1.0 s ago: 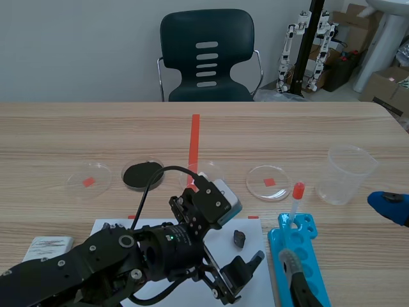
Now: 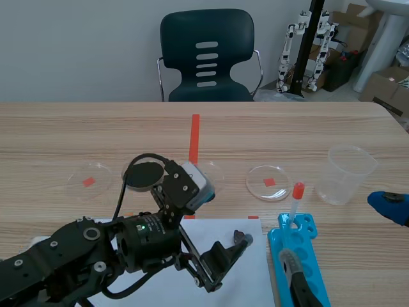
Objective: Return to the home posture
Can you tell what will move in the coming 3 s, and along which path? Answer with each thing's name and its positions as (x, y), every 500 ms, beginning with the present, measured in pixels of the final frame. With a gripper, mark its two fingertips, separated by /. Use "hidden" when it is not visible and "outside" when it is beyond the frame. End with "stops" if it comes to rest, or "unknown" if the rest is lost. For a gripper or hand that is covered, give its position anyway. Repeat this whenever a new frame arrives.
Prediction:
robot's left gripper: (212, 199)/(243, 234) (108, 180)/(145, 211) (76, 178)/(125, 222) (57, 187)/(107, 232) stops

